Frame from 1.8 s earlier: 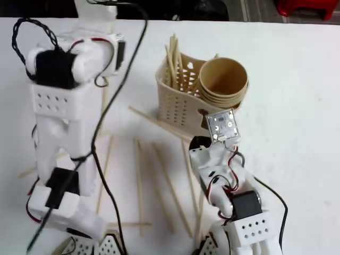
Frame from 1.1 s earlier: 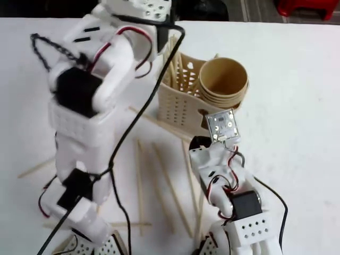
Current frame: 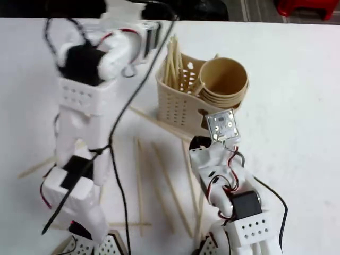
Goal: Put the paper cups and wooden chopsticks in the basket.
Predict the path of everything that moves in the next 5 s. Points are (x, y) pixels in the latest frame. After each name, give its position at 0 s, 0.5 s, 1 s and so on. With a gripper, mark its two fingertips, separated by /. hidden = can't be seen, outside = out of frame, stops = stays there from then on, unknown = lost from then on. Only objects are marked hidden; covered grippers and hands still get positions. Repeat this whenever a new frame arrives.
wooden chopstick: (64, 154) (64, 154) (64, 154) (64, 154) hidden hidden hidden hidden (153, 41) (164, 56) (168, 70)
left gripper: (127, 35)/(150, 40) (73, 74)/(89, 85) (84, 118)/(97, 129) (92, 131)/(98, 137) (97, 124)/(101, 128) (101, 104)/(105, 108) (110, 79)/(114, 82) (138, 30)/(143, 32) (155, 5)/(164, 7) (155, 12)/(172, 17) (116, 46)/(137, 51)

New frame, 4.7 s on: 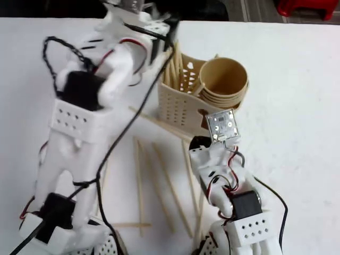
wooden chopstick: (168, 63) (168, 74) stops
wooden chopstick: (104, 180) (104, 180) (104, 180) (104, 180) hidden hidden hidden (122, 79) (169, 44) (173, 54) (164, 87)
wooden chopstick: (98, 225) (98, 225) (98, 225) (98, 225) (95, 226) (90, 226) stops
left gripper: (155, 15)/(176, 21) (89, 67)/(110, 72) (95, 99)/(113, 103) (100, 131)/(115, 135) (101, 143)/(111, 146) (99, 141)/(104, 143) (106, 93)/(110, 94) (122, 43)/(127, 45) (169, 0)/(175, 2) (160, 4)/(172, 5) (74, 21)/(101, 24)

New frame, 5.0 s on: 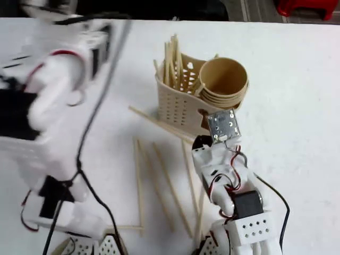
wooden chopstick: (164, 87) (166, 81) (168, 78) stops
wooden chopstick: (139, 186) (139, 186) (139, 186) (139, 186) (139, 186) (139, 186) (139, 186) (139, 186) (139, 186) (145, 184) (153, 181)
wooden chopstick: (173, 190) (173, 190) (173, 190) (173, 190) (173, 190) (173, 190) (173, 190) (170, 192) (168, 194) stops
left gripper: (74, 21)/(101, 24) (48, 71)/(69, 71) (40, 119)/(57, 118) (61, 165)/(73, 164) stops
right gripper: (197, 137)/(202, 136) (194, 139)/(199, 137) (185, 146)/(190, 144) (166, 162)/(172, 158) (156, 159)/(166, 150) (148, 163)/(159, 154) (147, 163)/(157, 155) (147, 159)/(154, 154) (145, 153)/(152, 148) (142, 151)/(150, 145) (140, 151)/(145, 147)

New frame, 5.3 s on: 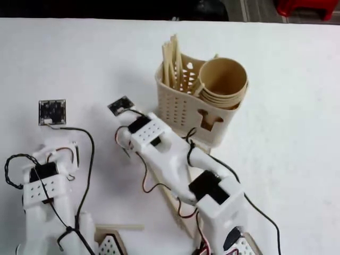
wooden chopstick: (159, 179) (153, 167) (147, 155) (168, 86) (183, 47) (182, 63) (183, 66) stops
wooden chopstick: (168, 197) (168, 197) (168, 197) (168, 197) (168, 197) (168, 197) (168, 197) (168, 197) (168, 197) (169, 194) (175, 162)
right gripper: (139, 151)/(142, 148) (134, 135)/(138, 132) (130, 120)/(134, 116) (161, 48)/(166, 46) (182, 15)/(188, 14) (172, 59)/(185, 54) (149, 133)/(160, 124) (143, 166)/(153, 157) (145, 170)/(154, 161) (141, 163)/(145, 159) (149, 127)/(153, 124)

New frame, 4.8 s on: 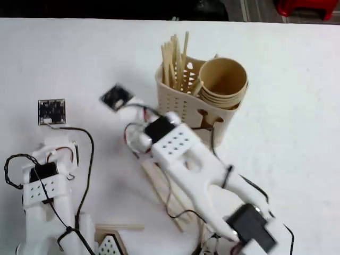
wooden chopstick: (183, 67) (180, 69) (177, 71) stops
wooden chopstick: (173, 188) (177, 122) (181, 57) (176, 65) (173, 75) stops
wooden chopstick: (192, 185) (192, 185) (192, 185) (192, 185) (192, 185) (192, 185) (192, 185) (187, 187) (179, 177) (179, 140) (181, 97)
right gripper: (142, 153)/(146, 149) (159, 88)/(164, 86) (176, 23)/(181, 22) (176, 58)/(187, 54) (175, 110)/(189, 104) (178, 156)/(190, 148) (179, 162)/(191, 155) (175, 159)/(181, 156) (162, 148)/(166, 145) (165, 114)/(169, 111) (172, 74)/(177, 72)

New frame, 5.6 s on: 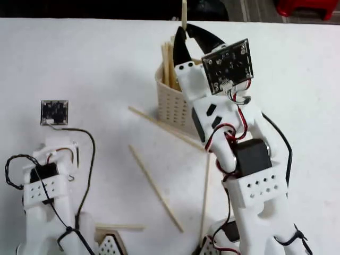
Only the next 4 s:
wooden chopstick: (156, 188) (156, 188) (156, 188) (156, 188) (156, 188) (163, 183) (170, 158) (166, 93) (187, 41)
wooden chopstick: (183, 45) (176, 63) (168, 81) (165, 88) stops
right gripper: (181, 27)/(187, 24) (167, 80)/(175, 75) (153, 134)/(164, 125) (145, 158)/(156, 149) (140, 164)/(150, 155) (142, 156)/(146, 153) (147, 126)/(152, 123) (152, 66)/(158, 64) (191, 18)/(197, 17)

